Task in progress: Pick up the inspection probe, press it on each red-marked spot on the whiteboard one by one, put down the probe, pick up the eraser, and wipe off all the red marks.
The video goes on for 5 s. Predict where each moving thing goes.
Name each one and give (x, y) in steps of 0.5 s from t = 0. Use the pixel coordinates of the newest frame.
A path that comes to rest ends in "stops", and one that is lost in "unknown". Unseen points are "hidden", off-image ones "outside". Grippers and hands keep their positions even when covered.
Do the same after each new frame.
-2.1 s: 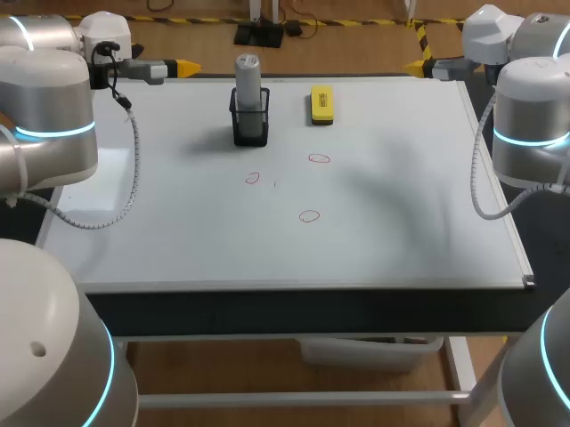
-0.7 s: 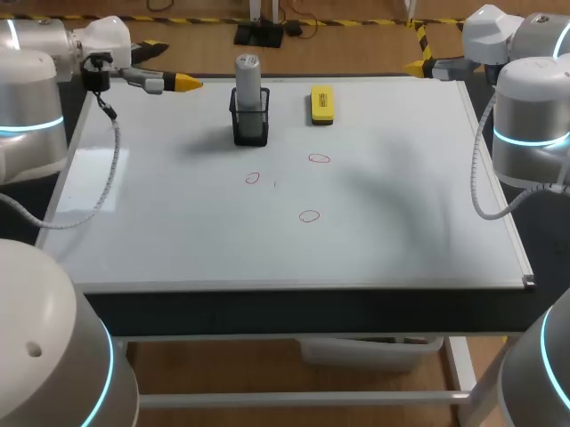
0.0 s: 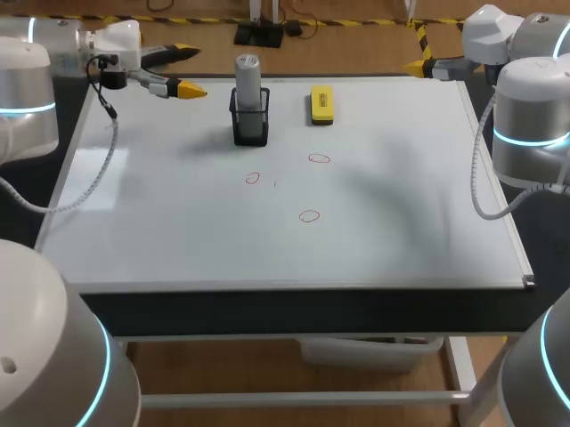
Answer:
gray cylindrical inspection probe: (249, 97) (249, 97) (249, 97) (249, 97) (249, 97) (249, 97) (250, 96) (252, 93) (250, 84) (248, 73) (240, 59)
robot's left gripper: (202, 69) (219, 71) (236, 71) (250, 76) (262, 78) (266, 75) (265, 75) (264, 75) (263, 66) (260, 54) (255, 37)

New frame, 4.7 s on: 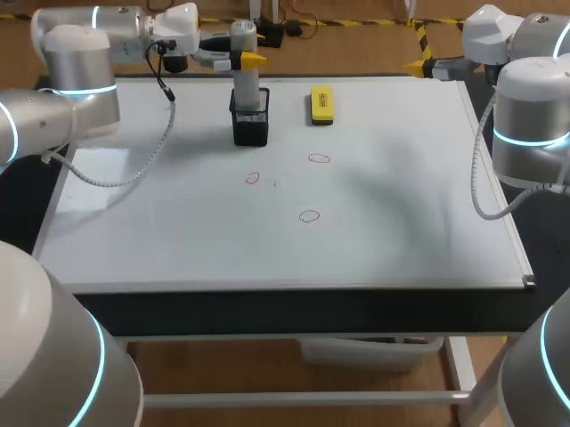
gray cylindrical inspection probe: (246, 67) (236, 54) (211, 54) (184, 68) (163, 79) (152, 83) stops
robot's left gripper: (259, 47) (250, 32) (223, 30) (191, 43) (170, 56) (157, 57) stops
robot's right gripper: (432, 48) (432, 48) (432, 48) (432, 48) (432, 48) (432, 48) (431, 50) (434, 42) (414, 35) (393, 38) (381, 42)

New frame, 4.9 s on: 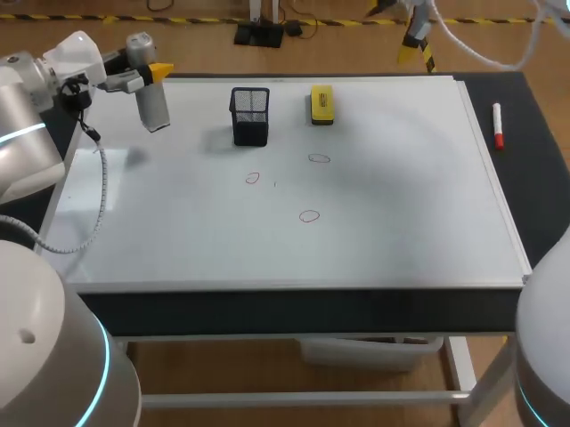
yellow whiteboard eraser: (322, 105) (322, 105) (322, 105) (322, 105) (322, 105) (322, 105) (322, 105) (322, 105) (323, 105) (325, 104) (341, 99)
robot's right gripper: (384, 41) (375, 45) (374, 45) (364, 50) (345, 70) (332, 79) (324, 94) (325, 100) (327, 103) (325, 102) (340, 96)

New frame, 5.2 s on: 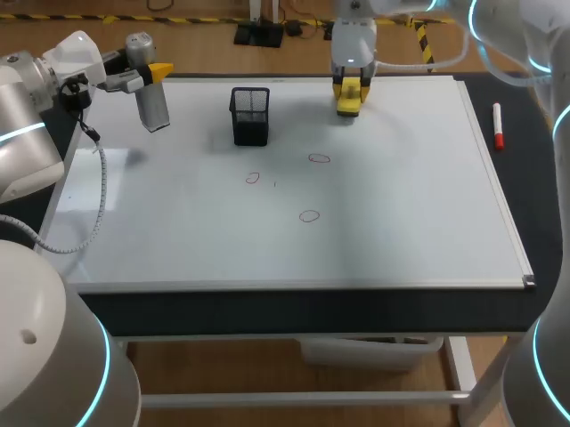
gray cylindrical inspection probe: (148, 83) (148, 83) (148, 83) (148, 83) (152, 84) (158, 85) (165, 87) (195, 107) (225, 126) (239, 134) (246, 138)
yellow whiteboard eraser: (350, 97) (383, 103) (404, 117) (416, 125) (418, 128) stops
robot's left gripper: (156, 57) (156, 57) (156, 57) (156, 57) (156, 57) (156, 57) (175, 63) (211, 87) (239, 106) (252, 114) (259, 118)
robot's right gripper: (352, 95) (386, 101) (411, 115) (420, 123) stops

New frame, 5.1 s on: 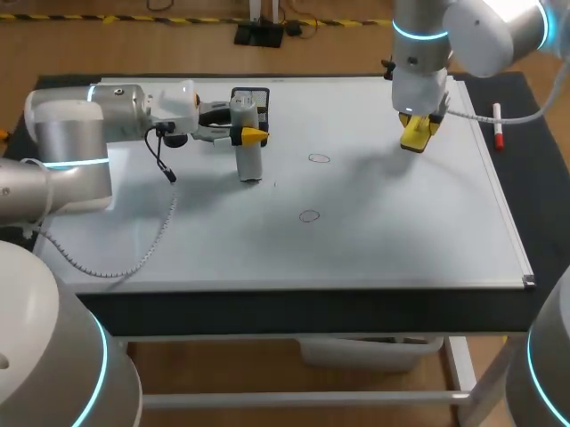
gray cylindrical inspection probe: (247, 139) (247, 139) (247, 140) (237, 128) (203, 111) (162, 105) (136, 108) stops
yellow whiteboard eraser: (419, 132) (419, 132) (419, 132) (419, 132) (419, 132) (419, 132) (419, 132) (419, 132) (409, 137) (369, 147) (329, 156)
robot's left gripper: (260, 119) (260, 121) (261, 121) (255, 111) (216, 88) (173, 81) (146, 84) stops
robot's right gripper: (421, 127) (421, 127) (421, 127) (421, 127) (421, 127) (421, 127) (421, 127) (421, 127) (413, 133) (383, 146) (334, 154)

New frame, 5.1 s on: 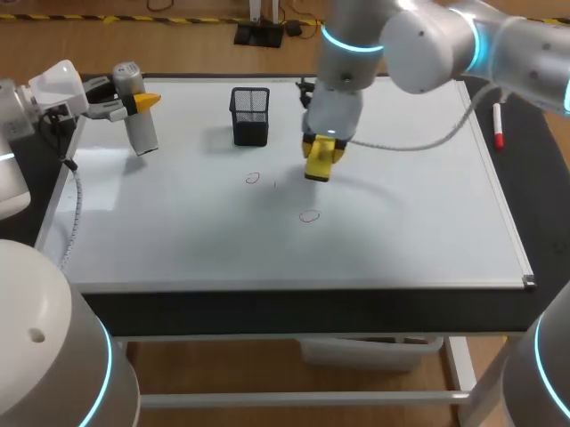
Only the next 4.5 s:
yellow whiteboard eraser: (321, 158) (275, 164) (245, 171) (238, 176) (247, 179) (266, 173) (287, 162) (308, 152) (353, 149) (403, 148)
robot's right gripper: (324, 156) (273, 162) (242, 170) (238, 174) (247, 176) (266, 177) (269, 172) (305, 148) (361, 143) (410, 143)

